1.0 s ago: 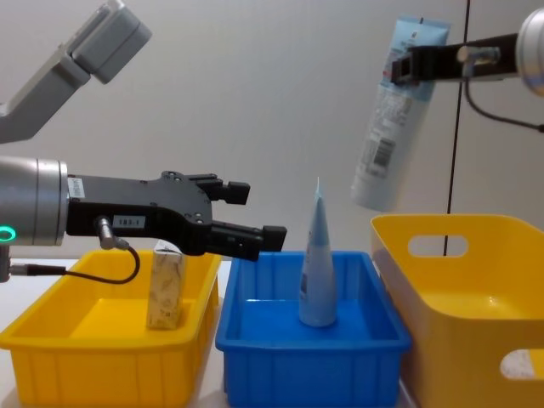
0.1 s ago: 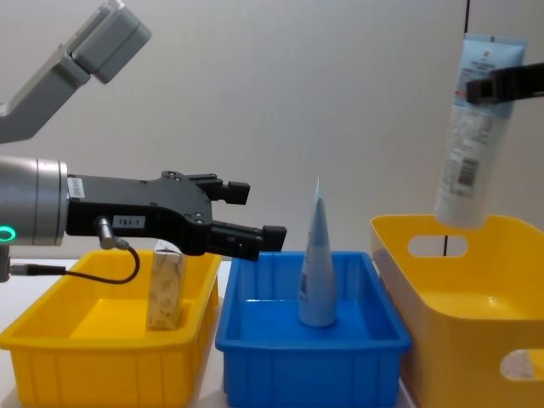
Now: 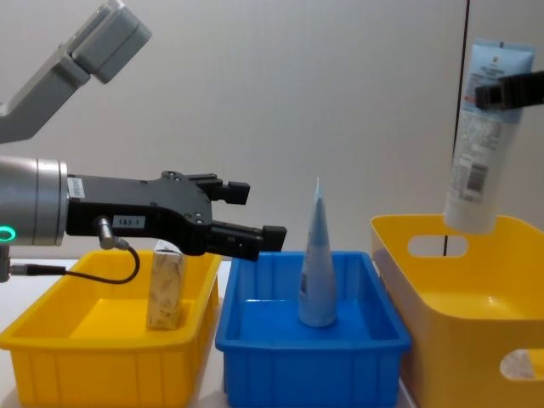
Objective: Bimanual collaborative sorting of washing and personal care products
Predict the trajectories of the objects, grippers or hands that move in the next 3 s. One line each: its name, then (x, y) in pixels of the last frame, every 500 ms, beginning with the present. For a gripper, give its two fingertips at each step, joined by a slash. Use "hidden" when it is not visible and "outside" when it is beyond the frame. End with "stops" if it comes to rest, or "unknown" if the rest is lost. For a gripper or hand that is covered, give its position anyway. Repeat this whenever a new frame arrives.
blue and white cosmetic tube: (487, 136) (514, 185) (507, 258) (501, 290) (495, 321) stops
right gripper: (479, 98)/(486, 94) (513, 135)/(512, 132) (531, 153)/(508, 152) (494, 161)/(509, 155) (456, 168)/(510, 157) (428, 179)/(485, 164) (399, 190)/(461, 170)

